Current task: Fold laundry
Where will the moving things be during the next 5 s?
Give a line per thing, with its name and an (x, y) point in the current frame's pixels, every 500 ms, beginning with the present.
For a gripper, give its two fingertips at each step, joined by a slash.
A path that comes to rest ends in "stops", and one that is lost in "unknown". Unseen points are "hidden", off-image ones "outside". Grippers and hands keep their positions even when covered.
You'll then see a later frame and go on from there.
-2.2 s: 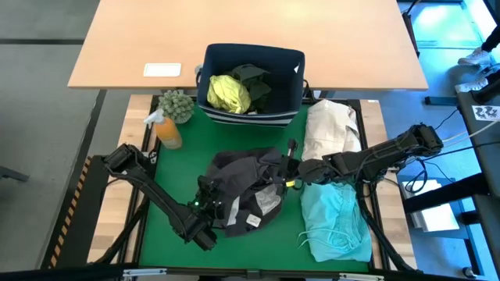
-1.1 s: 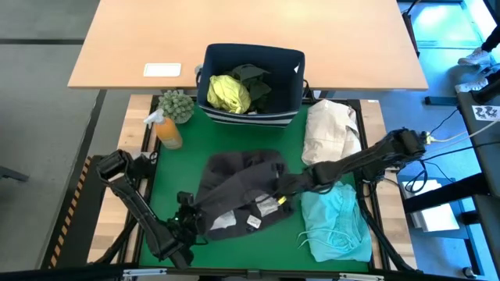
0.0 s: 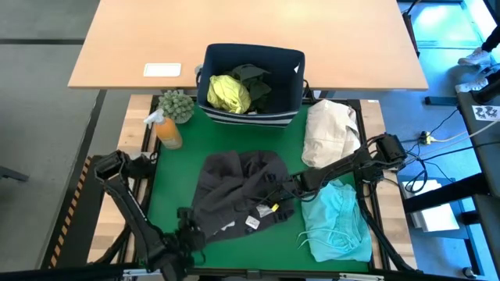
robot's left gripper: (201, 227)/(201, 236) (208, 230)/(212, 238) (201, 234)/(205, 243) (201, 233)/(206, 242) (188, 216)/(194, 223) (189, 215)/(190, 216) stops
robot's right gripper: (259, 204)/(259, 204) (258, 204)/(258, 204) (258, 204)/(258, 203) (252, 204)/(252, 204) (252, 206)/(252, 205) (260, 211)/(260, 210) (277, 229)/(273, 216) (294, 225)/(289, 214) (291, 218)/(286, 208) (287, 219)/(282, 212) (283, 215)/(283, 214)

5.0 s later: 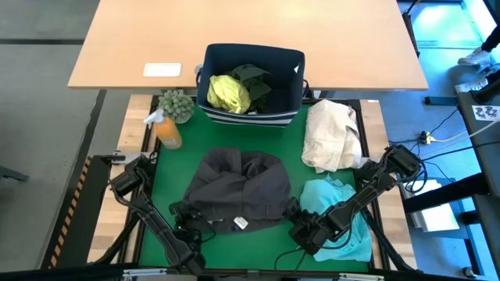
dark grey shorts: (235, 191) (235, 191) (235, 191) (235, 191) (235, 191) (235, 190) (242, 212) (247, 225) (250, 233) (246, 216) (238, 193)
robot's left gripper: (187, 214)/(188, 215) (193, 225)/(193, 233) (184, 228)/(176, 238) (194, 223)/(186, 231) (197, 221)/(191, 227) (193, 214)/(193, 214) (213, 227)/(213, 227) (206, 233)/(206, 233) (207, 222)/(208, 222) (216, 182)/(216, 182) (199, 153)/(199, 153)
robot's right gripper: (283, 215)/(283, 214) (284, 215)/(283, 214) (283, 213)/(282, 212) (282, 214)/(282, 213) (282, 214)/(281, 213) (281, 213)/(281, 212) (282, 212)/(282, 211) (304, 217)/(304, 217) (312, 195)/(313, 195) (300, 177)/(300, 177) (294, 157)/(294, 157)

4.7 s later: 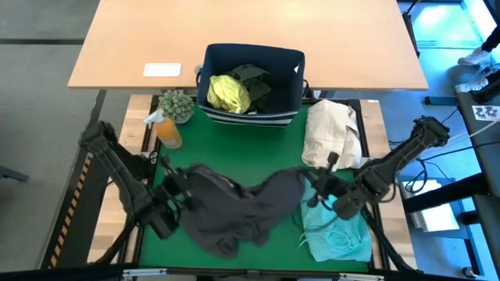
dark grey shorts: (240, 206) (237, 184) (235, 166) (240, 150) (242, 146) (244, 147) (246, 145) (247, 135) (246, 137) (246, 146) (245, 162)
robot's left gripper: (202, 165)/(202, 165) (198, 146)/(198, 146) (195, 127)/(195, 127) (188, 111)/(188, 111) (189, 102)/(189, 102) (194, 112)/(194, 112) (187, 106)/(187, 106) (182, 96)/(182, 96) (186, 100)/(186, 100) (188, 105)/(188, 105) (202, 137)/(202, 137)
robot's right gripper: (298, 169)/(299, 169) (289, 149)/(290, 148) (294, 125)/(294, 125) (309, 110)/(309, 110) (312, 112)/(312, 112) (309, 141)/(309, 140) (324, 119)/(324, 119) (325, 107)/(325, 107) (324, 107)/(324, 107) (322, 108)/(322, 107) (306, 138)/(306, 138)

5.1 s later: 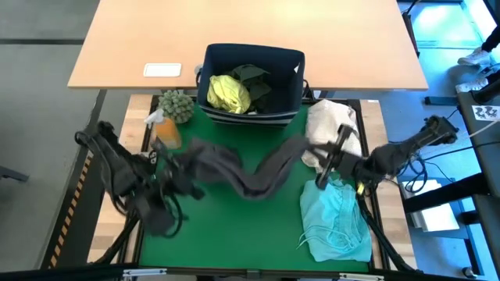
dark grey shorts: (245, 166) (245, 208) (243, 215) (244, 217) (238, 218) (237, 218) (237, 218) (237, 216) (236, 206) (235, 193) (235, 193)
robot's left gripper: (206, 151)/(206, 151) (220, 236)/(220, 236) (210, 271)/(210, 271) (198, 276)/(198, 277) (190, 279)/outside (193, 270)/outside (203, 228)/(201, 238) (204, 203)/(203, 208) (206, 189)/(206, 189) (209, 177)/(209, 177) (233, 180)/(233, 186)
robot's right gripper: (302, 149)/(302, 149) (295, 218)/(295, 218) (289, 242)/(289, 242) (290, 249)/(290, 249) (290, 247)/(290, 247) (290, 245)/(289, 245) (290, 245)/(290, 244) (290, 244)/(289, 244) (286, 229)/(286, 228) (276, 210)/(276, 209) (275, 210)/(275, 209)

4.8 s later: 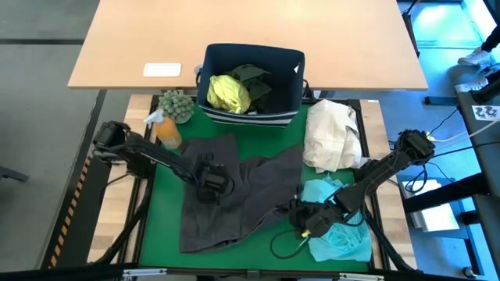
robot's left gripper: (214, 177)/(214, 179) (247, 212)/(245, 222) (263, 215)/(263, 228) (266, 210)/(266, 228) (262, 208)/(264, 225) (261, 211)/(261, 216) (256, 222)/(256, 222) (255, 224)/(255, 224) (252, 229)/(252, 229) (246, 239)/(246, 239) (247, 244)/(247, 244)
robot's right gripper: (275, 209)/(275, 208) (275, 210)/(275, 209) (274, 212)/(274, 211) (268, 217)/(268, 217) (261, 213)/(261, 212) (261, 215)/(261, 214) (280, 215)/(277, 204) (293, 202)/(290, 190) (291, 186)/(289, 177) (288, 174)/(288, 173) (297, 170)/(297, 169)

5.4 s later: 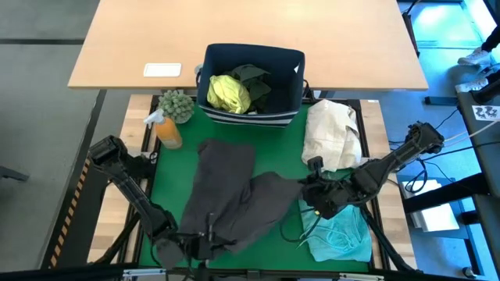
dark grey shorts: (234, 199) (234, 200) (234, 200) (234, 199) (233, 199) (230, 200) (221, 199) (215, 199) (214, 198) stops
robot's left gripper: (235, 248)/(235, 248) (234, 247)/(234, 247) (233, 245)/(233, 245) (232, 245)/(232, 245) (230, 248)/(230, 248) (225, 248)/(225, 248) (207, 248)/(207, 248) (196, 239)/(196, 239) (194, 236)/(194, 241) (185, 230)/(187, 237) (185, 231)/(186, 237)
robot's right gripper: (298, 184)/(298, 182) (305, 190)/(305, 181) (310, 182)/(309, 170) (310, 171)/(310, 170) (295, 154)/(295, 153) (280, 155)/(280, 155) (256, 145)/(256, 145) (244, 148)/(244, 148) (238, 154)/(238, 154) (240, 159)/(239, 151) (250, 151)/(249, 138)

